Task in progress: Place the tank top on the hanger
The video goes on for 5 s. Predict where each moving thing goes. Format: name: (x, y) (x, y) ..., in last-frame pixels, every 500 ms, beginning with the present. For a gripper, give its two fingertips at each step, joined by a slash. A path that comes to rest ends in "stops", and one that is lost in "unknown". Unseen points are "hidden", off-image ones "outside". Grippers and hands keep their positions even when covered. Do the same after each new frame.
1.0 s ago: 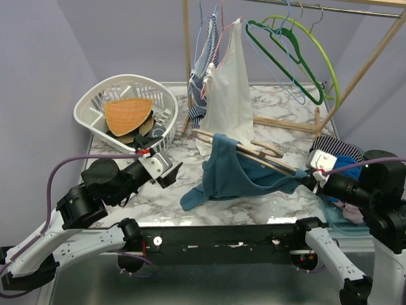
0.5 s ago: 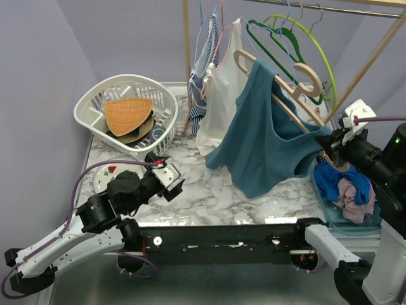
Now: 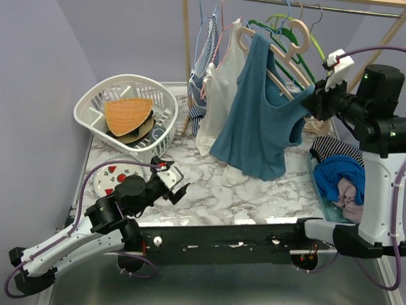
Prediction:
teal tank top: (259, 118) (251, 103) (255, 86) (252, 83) (251, 83) stops
wooden hanger: (285, 73) (273, 56) (273, 44) (266, 42) (259, 42) (248, 42) (251, 44) stops
robot's left gripper: (174, 162)/(189, 182) (174, 162)/(190, 181) (175, 161)/(191, 181) (176, 162)/(191, 181) (176, 161)/(191, 181) (176, 161)/(191, 181) (174, 154)/(192, 172) (146, 137)/(168, 150) (135, 146)/(157, 156) stops
robot's right gripper: (303, 100)/(304, 100) (287, 81)/(288, 81) (280, 73)/(281, 72) (271, 68)/(273, 68) (265, 64)/(267, 63) (254, 69)/(266, 65) (280, 101)/(308, 82) (312, 131)/(345, 119) (327, 138)/(363, 134) stops

